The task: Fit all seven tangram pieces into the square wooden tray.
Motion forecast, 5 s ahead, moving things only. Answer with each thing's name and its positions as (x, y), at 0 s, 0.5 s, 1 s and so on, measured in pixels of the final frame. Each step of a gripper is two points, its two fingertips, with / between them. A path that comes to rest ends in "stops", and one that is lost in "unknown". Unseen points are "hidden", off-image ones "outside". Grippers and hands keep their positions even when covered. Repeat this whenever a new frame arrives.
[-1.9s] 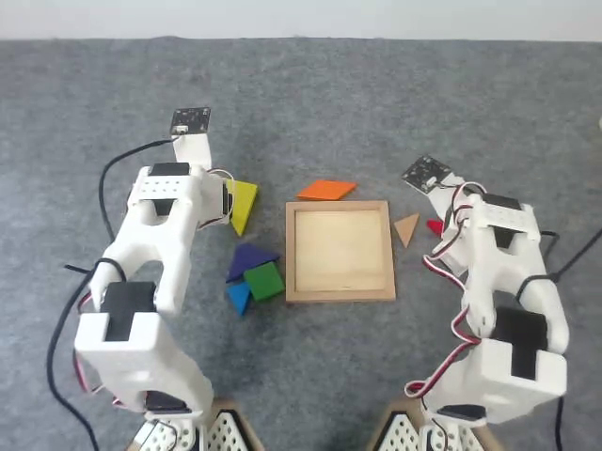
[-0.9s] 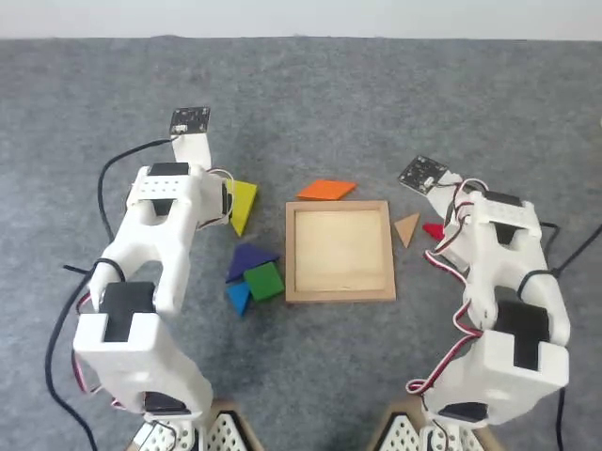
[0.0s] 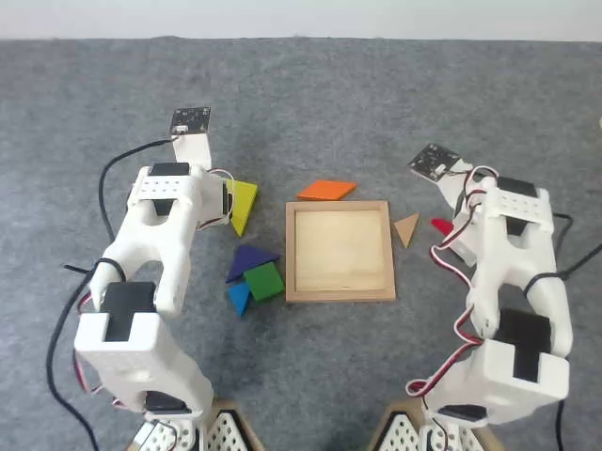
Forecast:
red large triangle: (463, 237) (482, 223) (476, 217) (474, 213) (474, 212) (474, 212) (474, 215) (467, 216) (449, 212) (393, 230) (337, 247)
left gripper: (195, 212)/(208, 211) (195, 212)/(208, 211) (195, 212)/(208, 211) (195, 212)/(208, 211) (195, 212)/(208, 211) (195, 212)/(208, 211) (195, 212)/(208, 211) (195, 212)/(208, 211) (195, 212)/(208, 211) (175, 205)/(189, 203) (156, 198)/(169, 195)
right gripper: (462, 252)/(486, 231) (479, 238)/(504, 218) (488, 237)/(511, 213) (482, 241)/(506, 210) (483, 242)/(502, 207) (488, 241)/(498, 204) (486, 241)/(494, 206) (475, 241)/(484, 208) (456, 239)/(467, 207) (407, 252)/(408, 220) (358, 265)/(350, 234)

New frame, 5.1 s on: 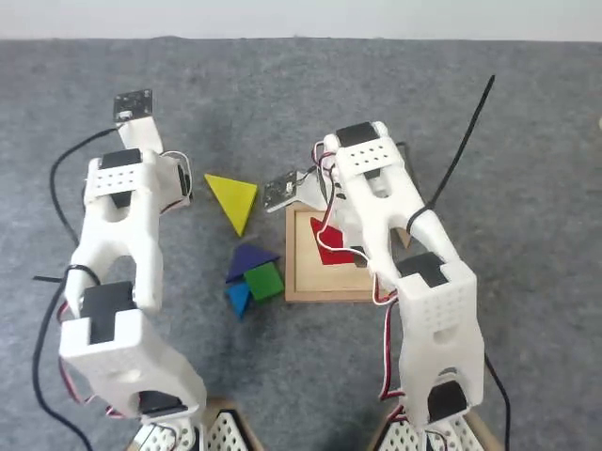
red large triangle: (337, 247) (331, 254) (325, 245) (325, 235) (325, 235) (325, 235) (328, 233) (334, 226) (337, 218) stops
square wooden tray: (340, 251) (340, 251) (339, 248) (339, 238) stops
left gripper: (156, 198)/(169, 195) (156, 198)/(169, 195) (156, 198)/(169, 195) (156, 198)/(169, 195) (172, 203)/(187, 202) (251, 225)/(275, 236) (301, 234)/(333, 255) (308, 216)/(346, 233) (294, 190)/(335, 198) (245, 175)/(290, 177) (215, 169)/(261, 169)
right gripper: (358, 265)/(350, 234) (355, 269)/(344, 241) (349, 250)/(340, 228) (348, 240)/(341, 216) (360, 244)/(357, 221) (411, 283)/(419, 271) (444, 306)/(458, 300) (448, 305)/(462, 300) (447, 307)/(461, 302) (444, 310)/(458, 304) (441, 312)/(455, 306)

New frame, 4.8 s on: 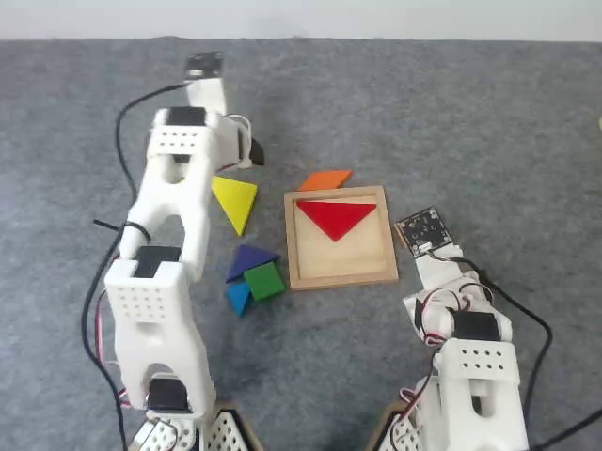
yellow large triangle: (234, 199) (232, 190) (229, 180) (242, 171) (251, 165) (225, 194) (198, 226) stops
left gripper: (215, 166)/(262, 164) (214, 174)/(258, 175) (212, 182)/(254, 185) (231, 161)/(272, 170) (243, 142)/(285, 147) (216, 171)/(254, 183) (184, 204)/(217, 224) (179, 209)/(209, 231) (186, 214)/(216, 240) (189, 212)/(223, 234) (186, 212)/(219, 235)

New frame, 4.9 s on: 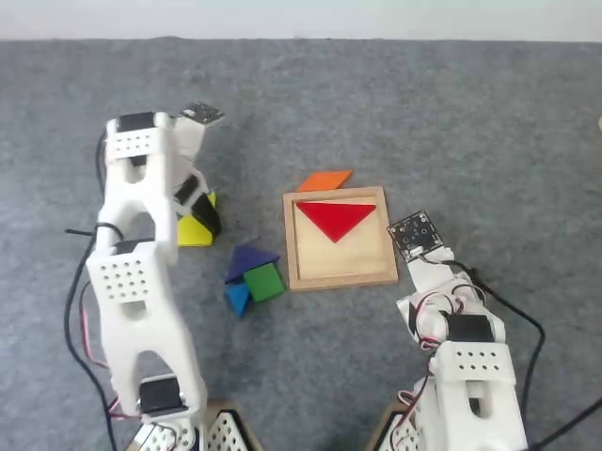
left gripper: (186, 212)/(218, 235) (184, 211)/(220, 236) (182, 209)/(223, 237) (181, 210)/(222, 240) (184, 214)/(217, 245) (186, 218)/(213, 251) (187, 219)/(204, 241) (188, 220)/(210, 242) (179, 217)/(215, 245) (177, 217)/(216, 248) (186, 217)/(226, 250)
right gripper: (436, 314)/(451, 308) (432, 303)/(465, 291) (428, 291)/(479, 273) (425, 286)/(486, 264) (422, 290)/(482, 268) (419, 294)/(477, 271) stops

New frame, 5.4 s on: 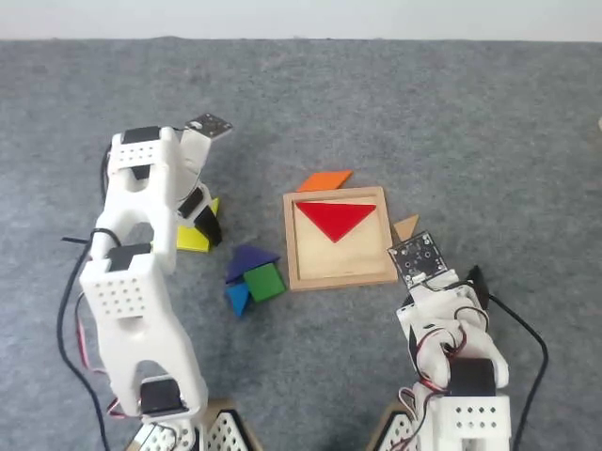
yellow large triangle: (195, 232) (190, 234) (190, 234) (190, 234) (190, 234) (191, 235) (194, 238) (194, 238) (197, 230) (198, 215) (196, 199)
left gripper: (186, 219)/(217, 245) (165, 212)/(195, 235) (155, 229)/(202, 252) (163, 233)/(209, 264) (170, 226)/(209, 263) (176, 227)/(207, 262) (180, 229)/(210, 262) (179, 229)/(214, 264) (179, 230)/(210, 263) (177, 211)/(210, 232) (174, 179)/(218, 182)

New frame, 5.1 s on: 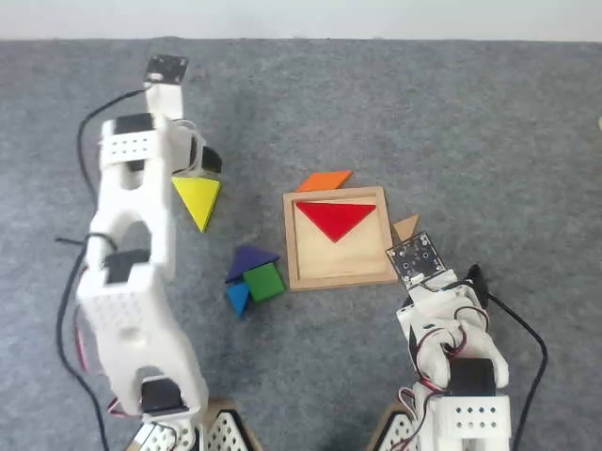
yellow large triangle: (196, 196) (195, 197) (195, 196) (194, 204) (188, 242) (182, 261) (182, 262) (188, 266) (189, 283) stops
left gripper: (173, 173)/(220, 172) (173, 185)/(217, 191) (150, 181)/(185, 188) (165, 163)/(205, 166) (171, 212)/(206, 228) (145, 236)/(181, 248) (157, 252)/(209, 249) (173, 251)/(225, 252) (191, 244)/(226, 258) (184, 243)/(222, 270) (175, 272)/(215, 311)

